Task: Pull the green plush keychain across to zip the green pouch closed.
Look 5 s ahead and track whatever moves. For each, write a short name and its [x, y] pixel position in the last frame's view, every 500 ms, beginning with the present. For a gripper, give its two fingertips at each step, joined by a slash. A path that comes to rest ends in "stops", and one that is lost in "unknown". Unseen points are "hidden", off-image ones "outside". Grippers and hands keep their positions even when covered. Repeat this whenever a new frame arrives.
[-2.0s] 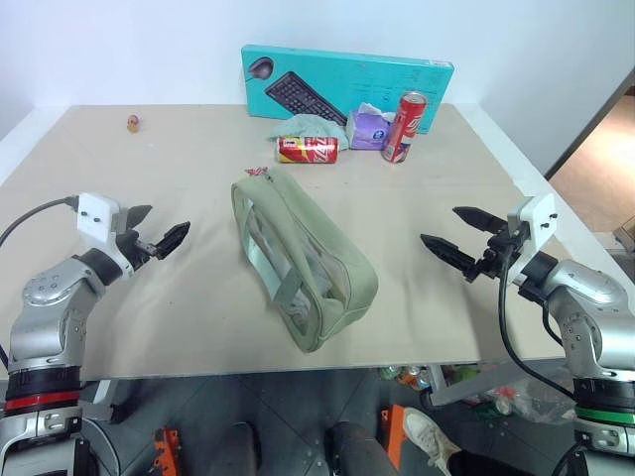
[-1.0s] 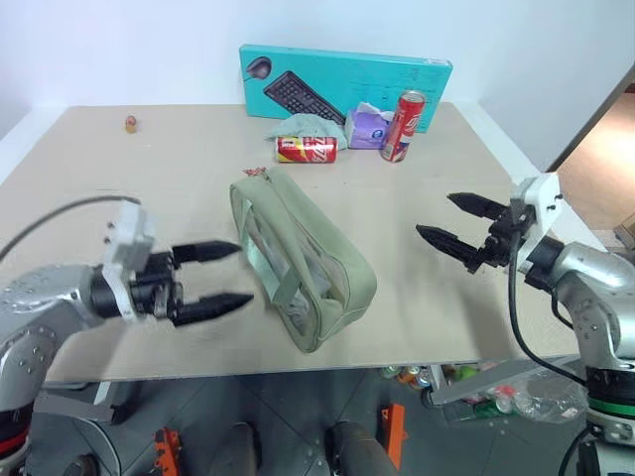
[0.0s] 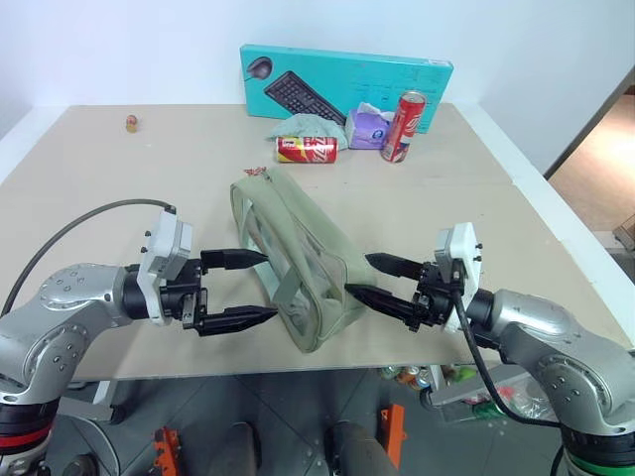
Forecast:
green zip pouch with clear window: [303, 258] [305, 259] [347, 231] [352, 223] [350, 224] [347, 222] [332, 213] [330, 218] [335, 223] [296, 214] [313, 217]
green plush keychain: [261, 184] [260, 185] [269, 192] [265, 199] [265, 199] [261, 200] [243, 205] [251, 196] [259, 194] [186, 211] [207, 201]
left gripper: [268, 258]/[278, 311] [268, 256]/[281, 306] [276, 255]/[287, 305] [277, 255]/[290, 306] [282, 255]/[293, 306] [282, 256]/[293, 306] [280, 255]/[293, 304] [279, 254]/[293, 302] [276, 239]/[294, 285] [278, 244]/[294, 289] [278, 244]/[294, 290]
right gripper: [365, 256]/[344, 287] [365, 269]/[355, 277] [421, 203]/[419, 209] [431, 166]/[416, 196] [440, 197]/[417, 229] [421, 207]/[407, 224] [401, 198]/[390, 212] [399, 201]/[391, 211] [404, 207]/[395, 217] [367, 177]/[358, 188] [382, 178]/[373, 188]

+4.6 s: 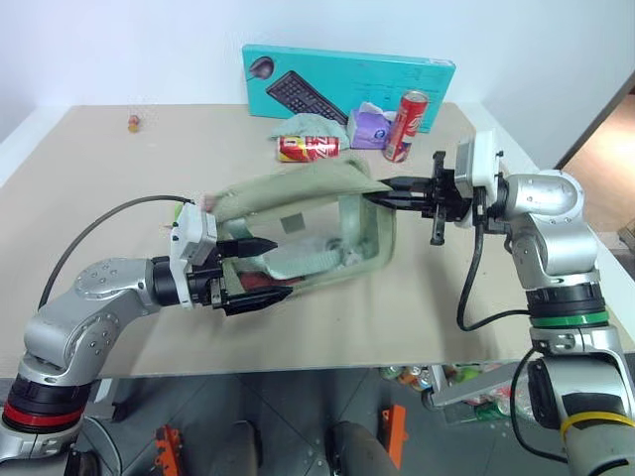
green zip pouch with clear window: [303, 226] [316, 215] [329, 204] [325, 203] [328, 217] [333, 227] [335, 233] stops
green plush keychain: [188, 213] [212, 197] [236, 181] [230, 185] [236, 196] [243, 199] [249, 200] [248, 200] [249, 198] [247, 189] [266, 172]
left gripper: [278, 244]/[294, 289] [278, 244]/[294, 290] [279, 245]/[295, 292] [279, 246]/[294, 292] [276, 231]/[294, 275] [262, 200]/[286, 239] [240, 177]/[266, 209] [216, 173]/[239, 201] [245, 181]/[256, 206] [243, 177]/[247, 182] [262, 155]/[267, 161]
right gripper: [371, 183]/[362, 194] [384, 177]/[376, 187] [398, 170]/[390, 179] [396, 168]/[388, 179] [397, 186]/[389, 195] [403, 208]/[394, 216] [407, 225]/[398, 234] [406, 226]/[397, 236] [409, 229]/[400, 239] stops

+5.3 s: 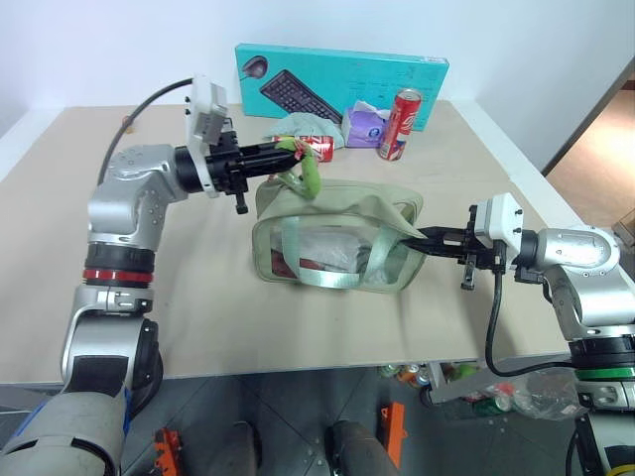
green zip pouch with clear window: [338, 236] [338, 237] [337, 236] [335, 235] [334, 235] [338, 235] [346, 236] [348, 236] [348, 236] [350, 236] [357, 232]
green plush keychain: [299, 169] [312, 195] [310, 195] [309, 195] [308, 191] [305, 212] [310, 219] [304, 222] [296, 225] [315, 181] [352, 182]
left gripper: [295, 151]/[300, 158] [310, 178]/[316, 200] [276, 193]/[282, 228] [257, 201]/[271, 233] [261, 210]/[269, 220] [267, 212]/[271, 216] [273, 214]/[277, 218] [275, 214]/[279, 218] [275, 214]/[279, 218] [278, 213]/[282, 217] [283, 205]/[287, 209]
right gripper: [409, 231]/[400, 241] [409, 231]/[400, 241] [406, 228]/[397, 238] [404, 226]/[395, 236] [403, 226]/[394, 236] [417, 186]/[401, 230] [346, 177]/[327, 233] [320, 200]/[307, 233] [314, 222]/[308, 232] [339, 175]/[330, 185] [377, 164]/[371, 176]

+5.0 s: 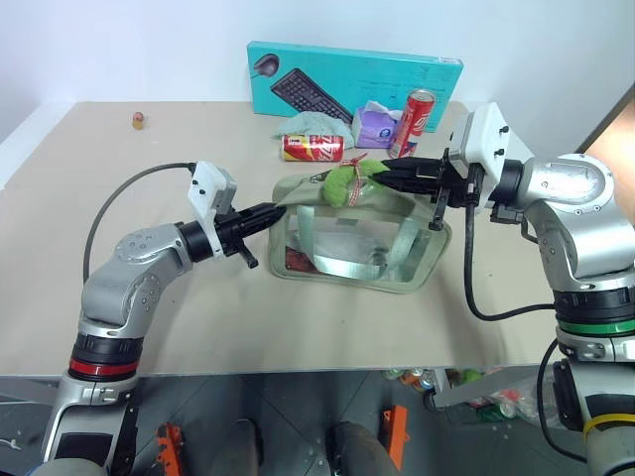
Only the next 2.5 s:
green zip pouch with clear window: [357, 232] [358, 231] [358, 228] [354, 217] stops
green plush keychain: [352, 182] [371, 178] [434, 174] [468, 170] [452, 227] [438, 270]
left gripper: [283, 205]/[287, 209] [283, 202]/[287, 206] [285, 199]/[289, 203] [278, 191]/[282, 195] stops
right gripper: [377, 164]/[371, 176] [396, 160]/[389, 173] [455, 157]/[451, 169] [491, 154]/[486, 165] [471, 218]/[466, 227] [446, 265]/[442, 272]

